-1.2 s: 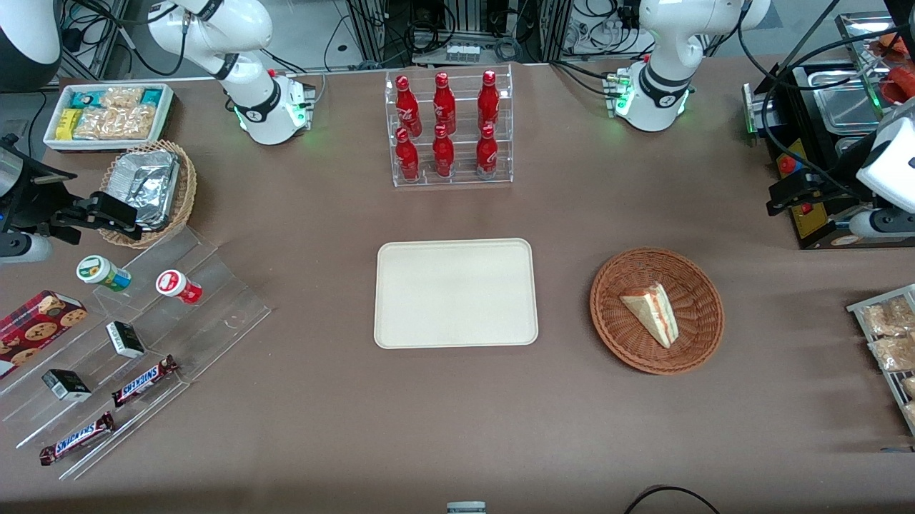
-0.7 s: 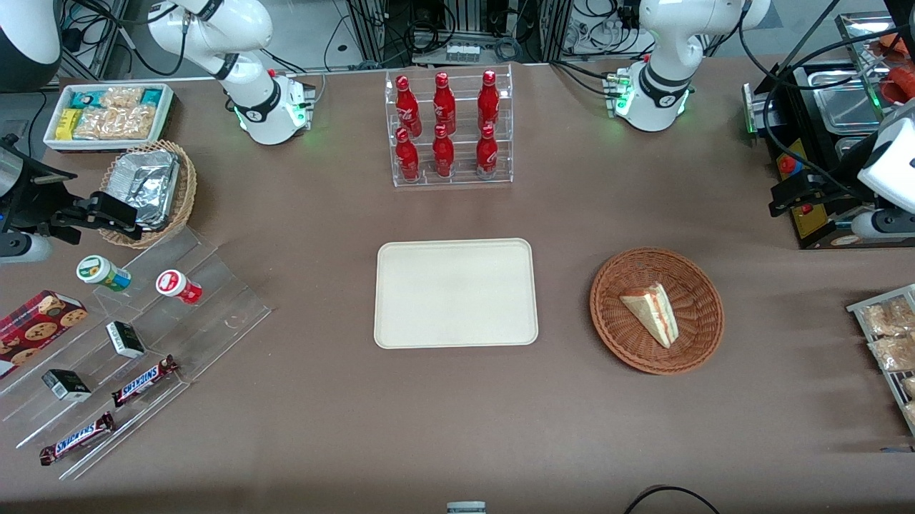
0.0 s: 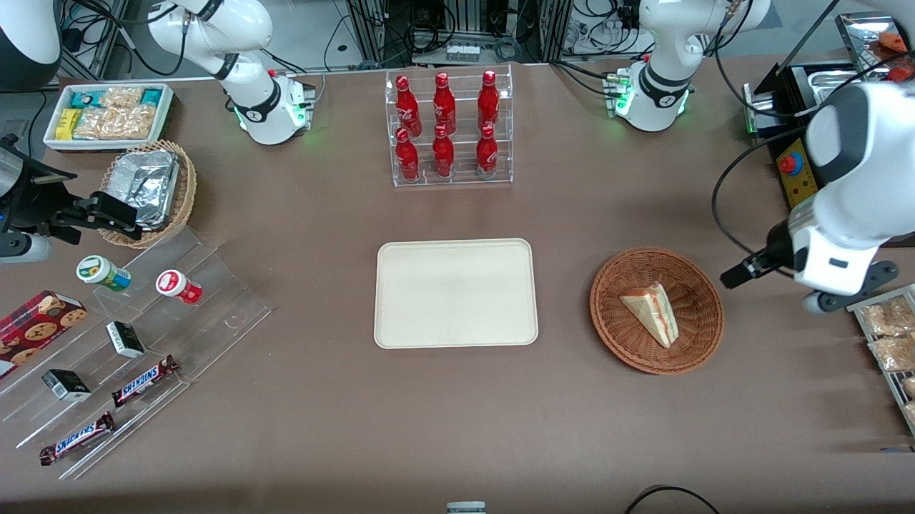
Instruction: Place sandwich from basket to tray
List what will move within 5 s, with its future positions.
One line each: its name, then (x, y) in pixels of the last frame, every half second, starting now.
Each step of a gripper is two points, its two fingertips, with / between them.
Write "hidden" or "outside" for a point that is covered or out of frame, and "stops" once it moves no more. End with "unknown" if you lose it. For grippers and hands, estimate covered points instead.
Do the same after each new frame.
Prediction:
triangular sandwich: (652, 313) (652, 313) (652, 313) (652, 313) (652, 313) (654, 313) (647, 307) (599, 297) (529, 299) (486, 303) (470, 301)
gripper: (726, 283)/(767, 260) (676, 316)/(704, 286) (655, 318)/(680, 289) (648, 314)/(673, 286) (642, 310)/(668, 284) (645, 305)/(657, 293) (647, 293)/(656, 286) (582, 266)/(588, 262) (517, 276)/(523, 273) (481, 280)/(487, 278) (468, 282)/(474, 281)

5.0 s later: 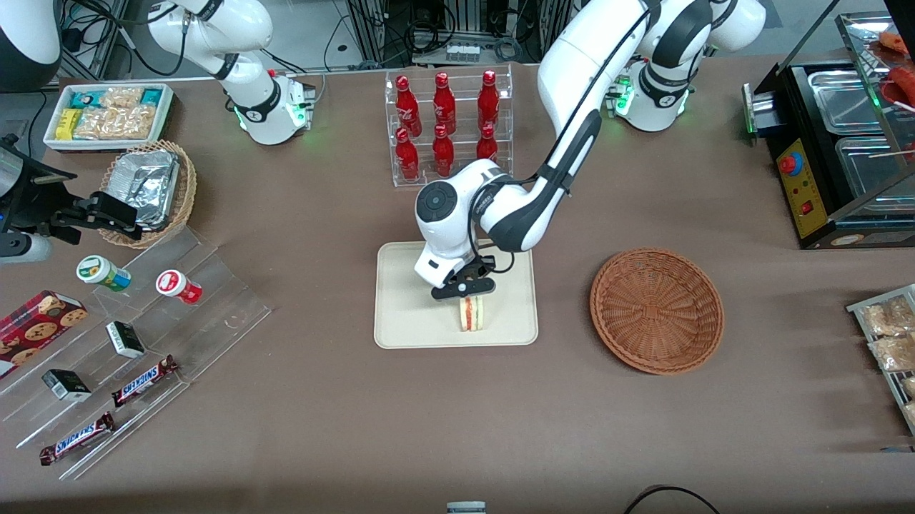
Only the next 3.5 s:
gripper: (468, 283)/(474, 282) (466, 284)/(475, 283) (456, 276)/(492, 268) (496, 259)/(542, 243) (596, 252)/(646, 228) (697, 217)/(756, 205) (761, 186)/(819, 186) (782, 183)/(840, 185)

